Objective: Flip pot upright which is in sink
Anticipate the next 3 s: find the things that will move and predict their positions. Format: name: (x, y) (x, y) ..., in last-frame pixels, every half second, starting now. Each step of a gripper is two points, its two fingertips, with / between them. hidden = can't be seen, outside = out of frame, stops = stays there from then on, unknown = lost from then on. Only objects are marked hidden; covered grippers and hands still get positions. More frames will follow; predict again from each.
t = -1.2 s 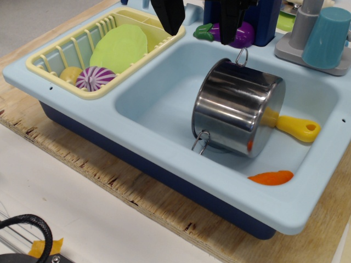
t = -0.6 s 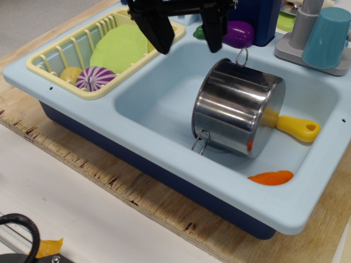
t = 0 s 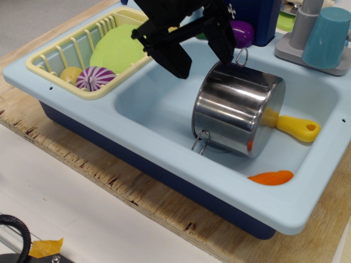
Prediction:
stainless steel pot: (237, 107) (241, 109) (259, 116) (216, 107) (205, 105) (203, 111) (203, 112)
black robot gripper: (185, 78)/(228, 64) (208, 98)/(247, 83) (243, 106)/(276, 96) (238, 112)/(251, 114) (227, 112)/(237, 115) (212, 112)/(250, 117) (210, 112)/(252, 118)

